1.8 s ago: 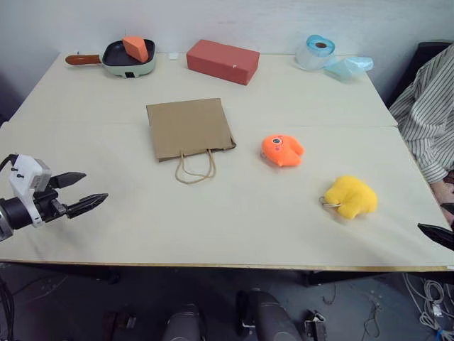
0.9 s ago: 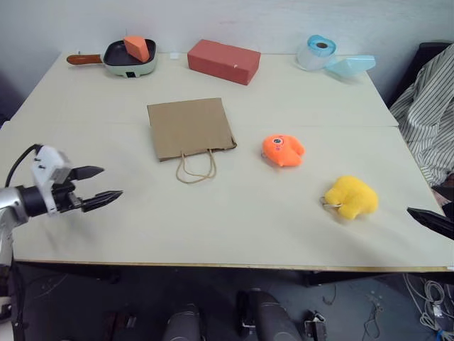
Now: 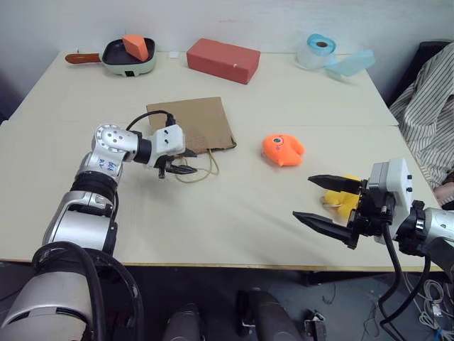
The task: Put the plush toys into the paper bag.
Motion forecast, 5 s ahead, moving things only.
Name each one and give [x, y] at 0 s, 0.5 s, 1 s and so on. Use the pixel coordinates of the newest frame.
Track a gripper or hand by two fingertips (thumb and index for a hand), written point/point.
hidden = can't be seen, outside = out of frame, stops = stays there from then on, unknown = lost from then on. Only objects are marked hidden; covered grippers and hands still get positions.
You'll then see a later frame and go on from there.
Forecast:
brown paper bag: [190, 129] [199, 140] [208, 154] [215, 167] [211, 171] [207, 171] [204, 171] [201, 170] [201, 174] [207, 178] [206, 175]
orange plush toy: [282, 150] [282, 150] [282, 150] [281, 149] [277, 148] [277, 148] [277, 148] [277, 148] [277, 148] [278, 148] [274, 146]
yellow plush toy: [351, 197] [350, 196] [349, 195] [347, 194] [344, 193] [344, 193] [344, 193] [344, 193] [345, 193] [345, 194] [342, 194]
left gripper: [197, 156]/[197, 170] [200, 146]/[200, 154] [213, 136]/[213, 139] [229, 127]/[230, 130] [230, 122]/[231, 125] [230, 131]/[231, 134] [225, 118]/[226, 121] [217, 91]/[218, 95] [217, 93]/[218, 96] [221, 115]/[221, 118] [219, 119]/[219, 122]
right gripper: [308, 178]/[292, 212] [287, 183]/[276, 204] [251, 183]/[247, 192] [216, 182]/[216, 186] [210, 187]/[209, 191] [198, 180]/[197, 183] [194, 177]/[193, 180] [196, 176]/[195, 179] [203, 184]/[202, 188] [253, 166]/[245, 178] [275, 145]/[263, 160]

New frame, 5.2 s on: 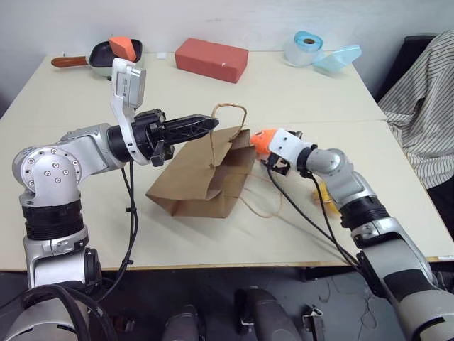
brown paper bag: [204, 175] [205, 176] [203, 174] [197, 170] [202, 174] [208, 174] [210, 176] [212, 176] [186, 163] [182, 165] [188, 173]
orange plush toy: [270, 145] [279, 146] [268, 153] [228, 166] [215, 181] [218, 183] [220, 184] [225, 184] hidden hidden hidden
yellow plush toy: [339, 194] [343, 194] [346, 195] [349, 195] [351, 196] [352, 196] [351, 193] [261, 165] [212, 153] [203, 158] [205, 167]
left gripper: [218, 120]/[219, 123] [219, 120]/[220, 123] [222, 120]/[223, 123] [226, 120]/[227, 122] [224, 119]/[225, 121] [223, 118]/[224, 121] [226, 118]/[226, 121] [228, 116]/[228, 119] [228, 118]/[228, 120] [226, 118]/[227, 121] [223, 116]/[224, 119]
right gripper: [270, 143]/[258, 156] [281, 145]/[275, 154] [273, 149]/[269, 161] [226, 158]/[221, 175] [239, 157]/[230, 192] [335, 167]/[316, 191] [348, 188]/[339, 196] [261, 166]/[256, 172] [211, 148]/[207, 155] [203, 150]/[198, 162] [209, 157]/[200, 175]

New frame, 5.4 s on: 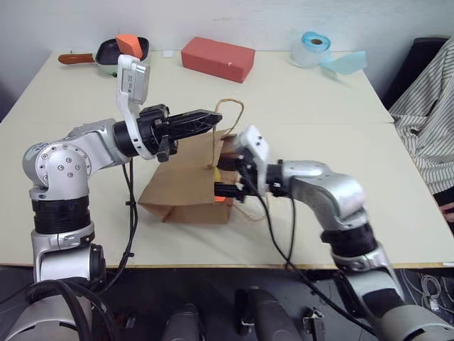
brown paper bag: [192, 179] [192, 179] [193, 179] [197, 180] [216, 169] [221, 167] [219, 168] [215, 169] [211, 171] [208, 171] [230, 164]
orange plush toy: [211, 190] [211, 190] [212, 190] [216, 188] hidden hidden hidden hidden hidden hidden [249, 158]
yellow plush toy: [208, 174] [224, 171] [231, 170] [233, 169] [238, 151] [241, 147] [239, 148] [237, 148] [236, 152] [233, 153] [236, 134]
left gripper: [221, 115]/[222, 118] [222, 117]/[223, 120] [224, 118]/[224, 120] [220, 109]/[221, 112] [219, 105]/[220, 108] [221, 113]/[222, 115] [217, 109]/[218, 112] [208, 90]/[209, 93] [208, 92]/[208, 95] [208, 94]/[209, 97] [209, 90]/[210, 93]
right gripper: [214, 163]/[202, 186] [258, 186]/[246, 200] [268, 202]/[263, 208] [277, 175]/[276, 177] [284, 180]/[284, 182] [281, 177]/[280, 180] [281, 157]/[286, 168] [303, 121]/[304, 126] [283, 170]/[285, 173] [268, 170]/[276, 185] [294, 121]/[297, 129]

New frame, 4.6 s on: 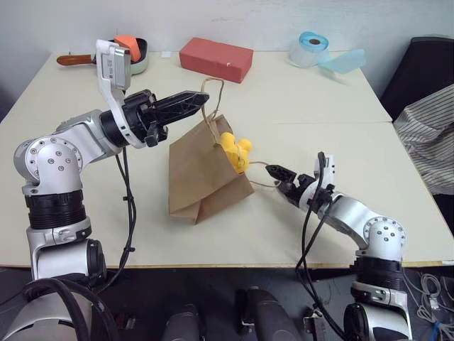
brown paper bag: [207, 171] [236, 162] [263, 145] [254, 164] [254, 164] [252, 159] [250, 150] [252, 145] [258, 139] [264, 136] [267, 145]
orange plush toy: hidden [249, 158] [272, 147] [262, 174] [262, 174] [257, 168] [253, 158] [252, 154] hidden hidden hidden
yellow plush toy: [233, 153] [237, 130] [249, 136] [244, 156] [244, 156] [242, 152] [242, 143] [244, 138] [251, 132] [255, 128] [263, 135]
left gripper: [208, 94]/[209, 97] [209, 89]/[210, 92] [206, 78]/[208, 82] [210, 102]/[212, 107] [202, 167]/[210, 185] [218, 178]/[229, 199] [221, 169]/[234, 190] [222, 162]/[237, 181] [227, 154]/[243, 171] [233, 151]/[242, 161] [234, 158]/[235, 160]
right gripper: [265, 167]/[275, 184] [301, 110]/[302, 115] [316, 84]/[312, 89] [276, 140]/[269, 148] [299, 189]/[294, 200] [259, 192]/[259, 194] [247, 190]/[247, 192] [249, 185]/[248, 187] [247, 184]/[246, 186] [247, 183]/[247, 185] [278, 184]/[276, 194]
human hand: outside outside outside outside outside [453, 163]/[453, 176] [453, 159]/[451, 176] [447, 172]/[440, 185] stops

